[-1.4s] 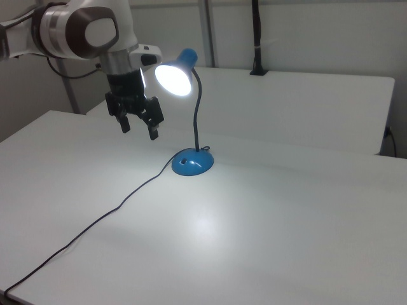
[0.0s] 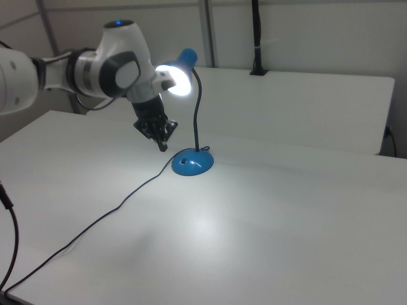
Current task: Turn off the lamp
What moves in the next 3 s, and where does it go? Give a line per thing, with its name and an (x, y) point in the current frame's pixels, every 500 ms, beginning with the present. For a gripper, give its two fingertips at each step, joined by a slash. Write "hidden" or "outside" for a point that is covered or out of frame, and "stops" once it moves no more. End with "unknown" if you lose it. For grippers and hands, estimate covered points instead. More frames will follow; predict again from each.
robot gripper: (162, 151)/(165, 150) (171, 156)/(174, 155) (180, 161)/(183, 161) (181, 163)/(184, 162) (161, 156)/(171, 157) (139, 149)/(155, 151) (118, 142)/(141, 145)

